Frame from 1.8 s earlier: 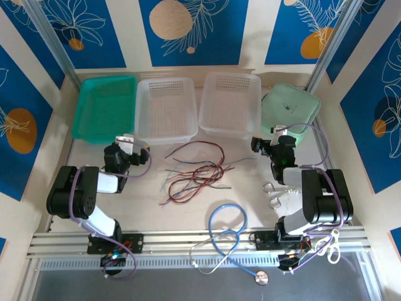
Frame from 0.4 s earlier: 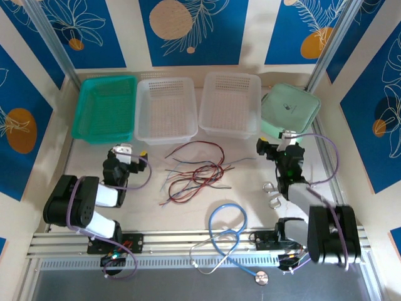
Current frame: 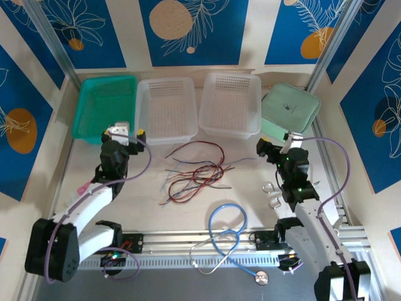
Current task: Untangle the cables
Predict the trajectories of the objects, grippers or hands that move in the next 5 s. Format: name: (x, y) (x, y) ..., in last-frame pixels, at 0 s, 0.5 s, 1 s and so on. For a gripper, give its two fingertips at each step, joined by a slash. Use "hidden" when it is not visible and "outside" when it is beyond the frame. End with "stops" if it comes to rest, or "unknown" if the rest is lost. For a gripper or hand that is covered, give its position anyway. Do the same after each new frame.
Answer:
black wire: (200, 174) (200, 174) (200, 174) (200, 174) (204, 169) (211, 158) (220, 139) (218, 140) (216, 141) stops
thin blue wire: (194, 174) (194, 174) (194, 174) (194, 174) (198, 169) (206, 157) (216, 139) (215, 139) (214, 139) (213, 143) (213, 145)
robot's left gripper: (115, 131)/(139, 131) (136, 159)/(159, 160) (148, 170)/(169, 170) (155, 173)/(175, 173) (157, 174)/(177, 175) (169, 173)/(188, 172) (175, 160)/(192, 158) (188, 135)/(202, 132) (207, 134)/(219, 130) (212, 124)/(222, 120) (216, 123)/(220, 121)
robot's right gripper: (264, 139)/(286, 143) (226, 169)/(240, 171) (218, 169)/(223, 170) (216, 171)/(219, 171) (217, 167)/(217, 167) (224, 151)/(224, 151) (238, 129)/(238, 129) (233, 133)/(233, 133) (222, 140)/(223, 140) (221, 146)/(221, 146) (219, 149)/(219, 149)

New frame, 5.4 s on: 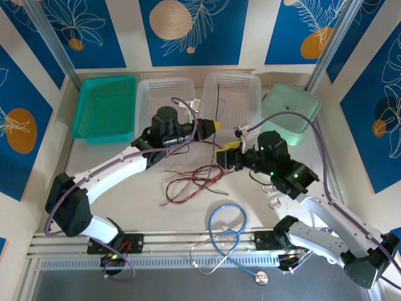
black wire: (214, 136) (212, 134) (211, 134) (214, 137) (218, 138) (218, 138) (218, 139) (198, 122) (178, 106) (151, 101) (108, 106)
thin blue wire: (215, 142) (213, 142) (213, 141) (216, 140) (222, 136) (223, 137) (224, 139) (247, 122) (270, 104) (294, 93) (304, 106)
robot's left gripper: (218, 125)/(218, 125) (215, 126)/(215, 126) (215, 126)/(216, 126) (215, 129)/(215, 129) (210, 121)/(218, 128) (213, 110)/(214, 111) (211, 112)/(211, 113) (168, 95)/(168, 95) (129, 84)/(129, 84) (90, 83)/(90, 83) (74, 76)/(74, 76)
robot's right gripper: (216, 151)/(226, 146) (229, 119)/(237, 124) (223, 111)/(227, 119) (223, 110)/(223, 110) (225, 109)/(225, 109) (220, 117)/(220, 117) (227, 117)/(227, 117) (259, 98)/(260, 98) (281, 83)/(281, 83) (310, 89)/(310, 89) (318, 93)/(318, 93)

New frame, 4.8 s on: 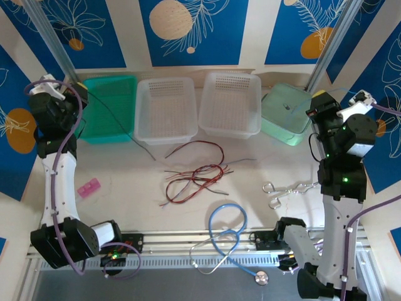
black wire: (118, 124) (94, 80) (86, 69) (103, 99) (113, 118) stops
thin blue wire: (310, 102) (296, 111) (291, 113) (282, 115) (276, 116) (263, 115) (247, 110) (214, 78) (176, 72) (177, 115) (170, 122)
robot's left gripper: (81, 86)/(81, 86) (46, 38)/(46, 37) (37, 22)/(37, 22) (67, 63)/(67, 63) (92, 97)/(92, 97) (104, 112)/(105, 112) (99, 119)/(115, 110) (97, 100)/(114, 92) (132, 126)/(147, 118) (126, 135)/(144, 128) (126, 141)/(144, 134)
robot's right gripper: (322, 92)/(322, 92) (313, 93)/(313, 93) (308, 94)/(308, 94) (292, 95)/(292, 95) (292, 96)/(292, 96) (281, 94)/(281, 94) (261, 88)/(261, 88) (227, 56)/(227, 56) (184, 37)/(184, 37) (172, 99)/(172, 99) (161, 112)/(175, 112)

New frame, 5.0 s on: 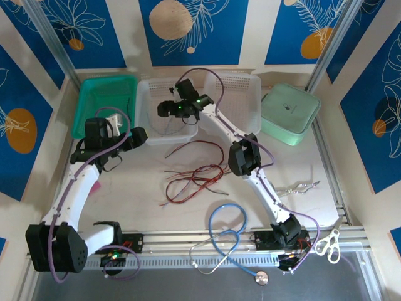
black wire: (201, 156) (201, 156) (201, 156) (201, 156) (201, 156) (201, 155) (202, 154) (203, 150) (205, 147) (211, 142) (205, 136)
red wire: (202, 156) (202, 156) (202, 156) (202, 156) (202, 156) (202, 156) (202, 154) (204, 151) (206, 147) (215, 144) (208, 137)
robot's left gripper: (126, 141)/(144, 134) (137, 143)/(155, 137) (157, 156)/(176, 157) (159, 158)/(179, 160) (158, 157)/(178, 158) (158, 157)/(178, 158) (161, 156)/(180, 155) (183, 145)/(199, 138) (210, 129)/(223, 121) (225, 117)/(225, 117) (222, 111)/(222, 111)
robot's right gripper: (161, 112)/(175, 112) (178, 83)/(198, 82) (225, 131)/(244, 134) (230, 157)/(240, 160) (223, 157)/(229, 160) (223, 158)/(225, 159) (223, 151)/(223, 151) (221, 147)/(221, 147) (218, 143)/(218, 143) (220, 143)/(224, 143) (248, 117)/(256, 122)

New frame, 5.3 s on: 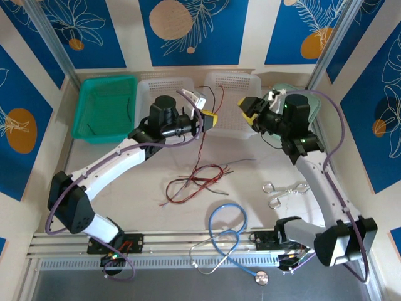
black wire: (202, 132) (200, 134) (204, 140) (204, 142) (204, 143) (203, 142) (202, 141) (199, 133) (194, 121) (188, 111) (162, 113)
red wire: (204, 133) (203, 134) (207, 133) (207, 131) (207, 128) (205, 129) (203, 129) (210, 126) (223, 119) (234, 115) (245, 119)
robot's left gripper: (217, 117)/(217, 118) (214, 121)/(215, 121) (210, 119)/(215, 124) (193, 110)/(202, 112) (192, 103)/(194, 98) (197, 109)/(199, 104) (202, 111)/(202, 106) (202, 109)/(202, 109) (188, 91)/(188, 91) (178, 92)/(178, 92) (134, 96)/(134, 96)
robot's right gripper: (239, 103)/(243, 112) (218, 97)/(219, 101) (215, 98)/(215, 98) (216, 95)/(216, 95) (212, 96)/(212, 97) (201, 101)/(201, 101) (201, 100)/(201, 100) (206, 100)/(206, 100) (229, 101)/(229, 101) (268, 103)/(268, 103) (297, 110)/(297, 110)

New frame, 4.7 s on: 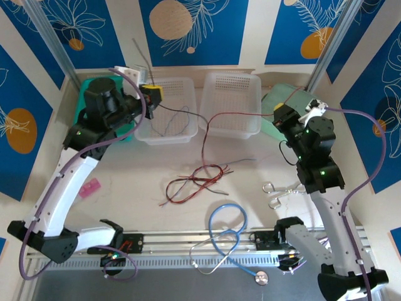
black wire: (180, 108) (150, 117) (103, 122) (92, 81) (93, 78) (102, 98) (109, 115) stops
red wire: (233, 117) (253, 120) (304, 131) (307, 119) (307, 114) (305, 112) (303, 110) (303, 110) (302, 110) (286, 78) (261, 50)
robot's left gripper: (160, 88)/(161, 88) (120, 101)/(120, 101) (102, 102)/(103, 101) (88, 58)/(88, 58) (74, 25)/(74, 25) (97, 80)/(97, 80) (113, 107)/(113, 107) (115, 119)/(122, 114) (99, 106)/(117, 97) (119, 88)/(141, 85) (159, 123)/(179, 123)
robot's right gripper: (280, 106)/(280, 106) (306, 112)/(306, 112) (323, 119)/(323, 119) (327, 105)/(327, 105) (326, 91)/(326, 91) (325, 85)/(325, 86) (321, 92)/(321, 92) (321, 95)/(321, 95) (318, 92)/(318, 92) (298, 58)/(298, 58) (269, 20)/(269, 20)

